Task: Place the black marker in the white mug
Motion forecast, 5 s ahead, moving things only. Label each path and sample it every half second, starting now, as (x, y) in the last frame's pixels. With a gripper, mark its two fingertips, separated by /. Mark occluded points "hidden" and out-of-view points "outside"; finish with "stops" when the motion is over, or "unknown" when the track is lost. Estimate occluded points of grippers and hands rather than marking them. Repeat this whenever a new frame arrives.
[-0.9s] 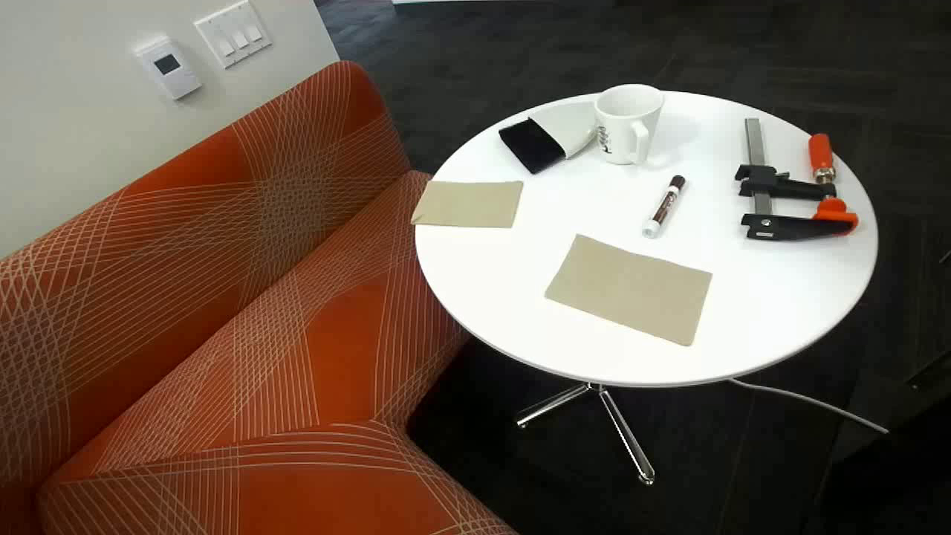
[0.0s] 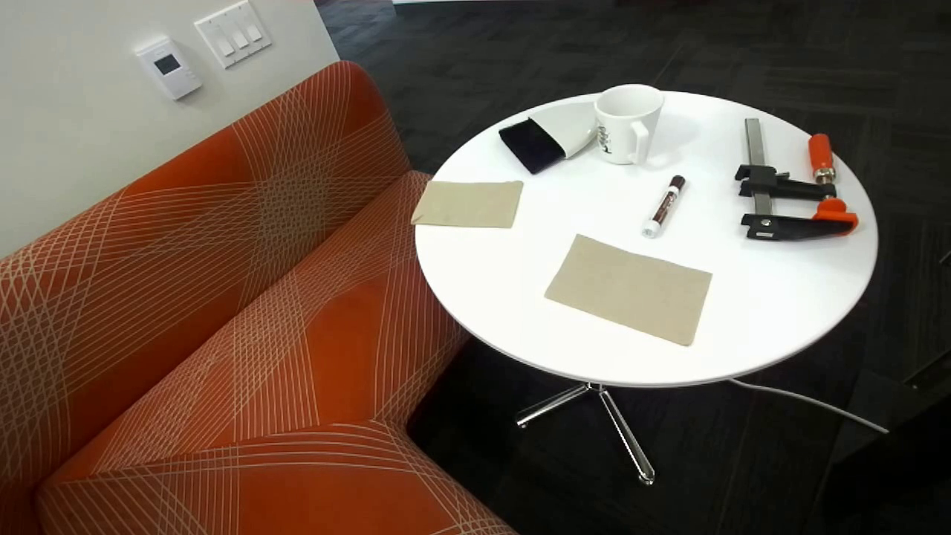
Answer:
black and white marker: (666, 205) (666, 205) (666, 205) (666, 205) (666, 205) (666, 205) (666, 205) (666, 205) (666, 205) (667, 198) (671, 182)
gripper: outside outside outside outside (843, 22)/(730, 33) (791, 100)/(696, 107) (760, 152)/(678, 154) (739, 173)/(663, 176) (720, 180)/(648, 183) (698, 193)/(662, 194) (685, 194)/(670, 195)

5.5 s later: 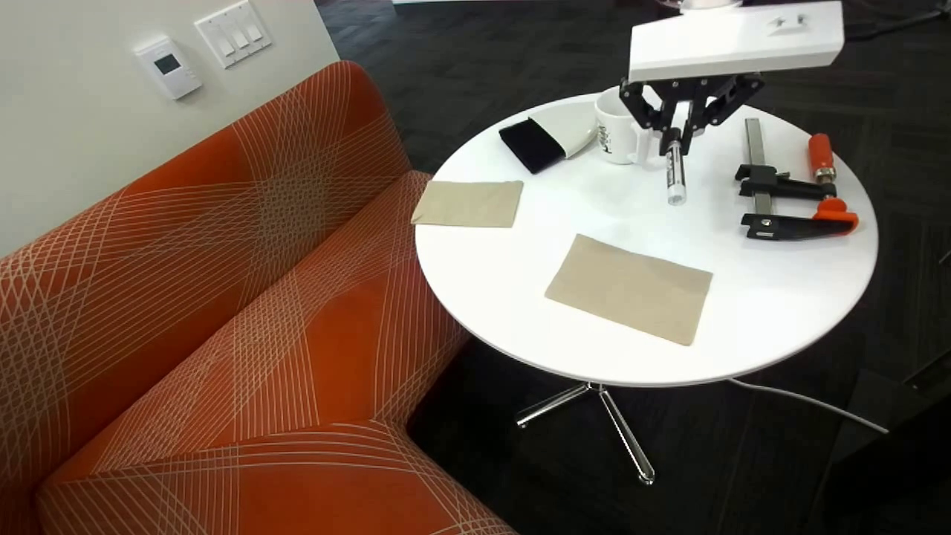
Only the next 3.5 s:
black and white marker: (675, 168) (660, 83) (655, 34) (648, 20) (648, 45) (647, 63) hidden hidden
gripper: (681, 149)/(665, 150) (670, 59)/(653, 59) outside outside (663, 7)/(648, 8) (664, 29)/(649, 30) (658, 44)/(644, 45) (659, 69)/(623, 71)

